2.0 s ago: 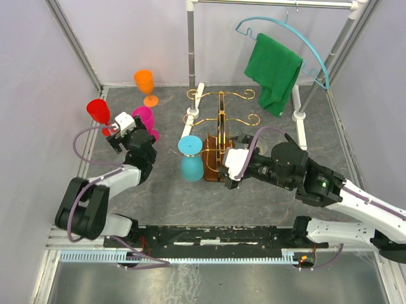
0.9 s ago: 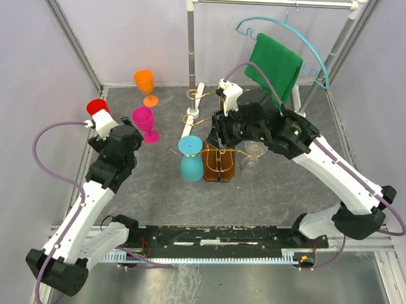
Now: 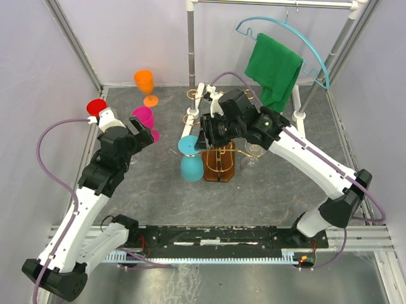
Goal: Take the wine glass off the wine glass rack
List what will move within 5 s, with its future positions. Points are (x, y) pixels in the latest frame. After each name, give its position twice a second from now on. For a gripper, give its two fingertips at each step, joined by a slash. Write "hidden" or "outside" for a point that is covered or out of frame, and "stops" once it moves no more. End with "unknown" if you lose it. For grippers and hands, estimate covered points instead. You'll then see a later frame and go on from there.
blue plastic wine glass: (192, 161) (187, 162) (187, 161) (190, 155) (191, 155) (195, 157) (197, 150) (198, 136) (196, 131) (193, 133) (188, 133)
robot's left gripper: (128, 140)/(148, 129) (129, 140)/(149, 129) (131, 140)/(150, 130) (131, 140)/(151, 129) (132, 140)/(152, 129) (132, 140)/(151, 129) (134, 140)/(153, 129) (135, 135)/(154, 124) (148, 131)/(167, 122) (146, 113)/(165, 104) (162, 110)/(179, 104)
robot's right gripper: (196, 147)/(204, 145) (197, 141)/(197, 141) (192, 142)/(195, 142) (191, 139)/(191, 139) (189, 143)/(189, 143) (192, 144)/(192, 144) (206, 138)/(206, 138) (200, 124)/(200, 124) (203, 114)/(203, 114) (200, 152)/(200, 152) (195, 160)/(195, 160)

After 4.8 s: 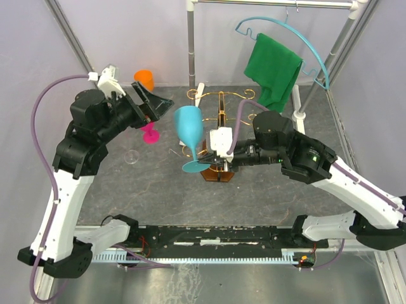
blue plastic wine glass: (191, 135) (186, 131) (182, 129) (183, 130) (184, 131) (176, 137) (163, 146) (150, 157) (137, 148) (147, 153) (147, 156)
robot's left gripper: (155, 109)/(173, 102) (167, 113)/(182, 107) (170, 117)/(185, 112) (175, 117)/(189, 113) (179, 119)/(192, 115) (175, 122)/(188, 119) (150, 130)/(168, 134) (134, 147)/(154, 147) (118, 145)/(138, 138) (130, 146)/(151, 140) (132, 153)/(152, 147)
robot's right gripper: (198, 159)/(198, 159) (190, 158)/(190, 158) (187, 158)/(187, 158) (185, 161)/(185, 161) (184, 163)/(184, 163) (187, 178)/(183, 152) (204, 175)/(206, 142) (205, 173)/(208, 140) (205, 174)/(207, 142) (207, 175)/(210, 142) (210, 174)/(214, 142)

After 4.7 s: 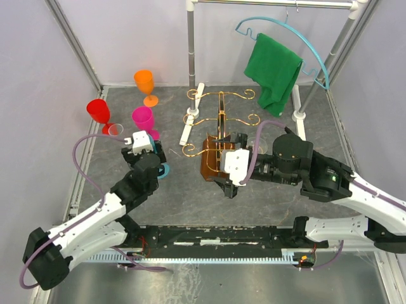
blue plastic wine glass: (153, 155) (144, 157) (144, 157) (144, 158) (144, 160) stops
robot's left gripper: (135, 150)/(155, 145) (133, 153)/(152, 147) (133, 155)/(152, 148) (133, 155)/(154, 149) (133, 157)/(155, 151) (131, 159)/(153, 152) (129, 159)/(151, 151) stops
robot's right gripper: (208, 174)/(211, 142) (217, 156)/(230, 127) (276, 140)/(303, 132) (272, 156)/(296, 151) (266, 151)/(290, 148) (265, 140)/(286, 141) (261, 141)/(269, 143) (261, 142)/(262, 142) (262, 140)/(262, 140) (262, 144)/(262, 144) (256, 145)/(256, 145)

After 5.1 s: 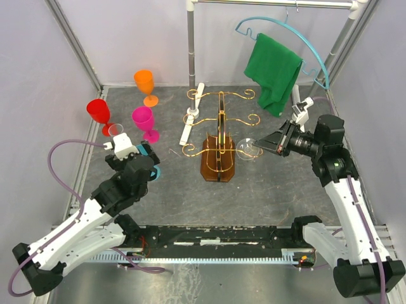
clear wine glass: (247, 149) (245, 134) (258, 132) (262, 132) (249, 133) (240, 133) (236, 134) (236, 135) (234, 137) (232, 149) (237, 189)
robot's left gripper: (126, 157)/(148, 147) (124, 152)/(146, 141) (128, 138)/(151, 128) (153, 121)/(176, 114) (185, 117)/(206, 110) (213, 124)/(227, 111) (232, 130)/(244, 114) (233, 129)/(243, 115) (229, 127)/(239, 114) (223, 133)/(239, 130) (232, 172)/(251, 187)
robot's right gripper: (254, 143)/(254, 143) (252, 126)/(252, 126) (271, 116)/(271, 116) (267, 131)/(267, 131) (256, 143)/(256, 143) (251, 149)/(251, 149) (248, 148)/(248, 148) (249, 149)/(249, 149) (250, 155)/(250, 138) (259, 147)/(269, 114) (274, 115)/(299, 97)

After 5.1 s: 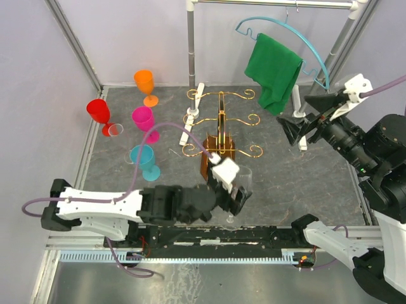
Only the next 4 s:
robot's left gripper: (232, 174)/(251, 190) (230, 178)/(250, 190) (235, 177)/(255, 187) (238, 176)/(256, 185) (238, 176)/(260, 187) (237, 186)/(261, 199) (226, 183)/(252, 195) (169, 133)/(202, 133) (127, 76)/(156, 68)
robot's right gripper: (277, 112)/(303, 95) (287, 106)/(316, 94) (287, 107)/(316, 97) (288, 106)/(317, 97) (287, 107)/(316, 99) (285, 110)/(313, 102) (280, 111)/(307, 103) (273, 99)/(299, 98) (277, 103)/(302, 105)

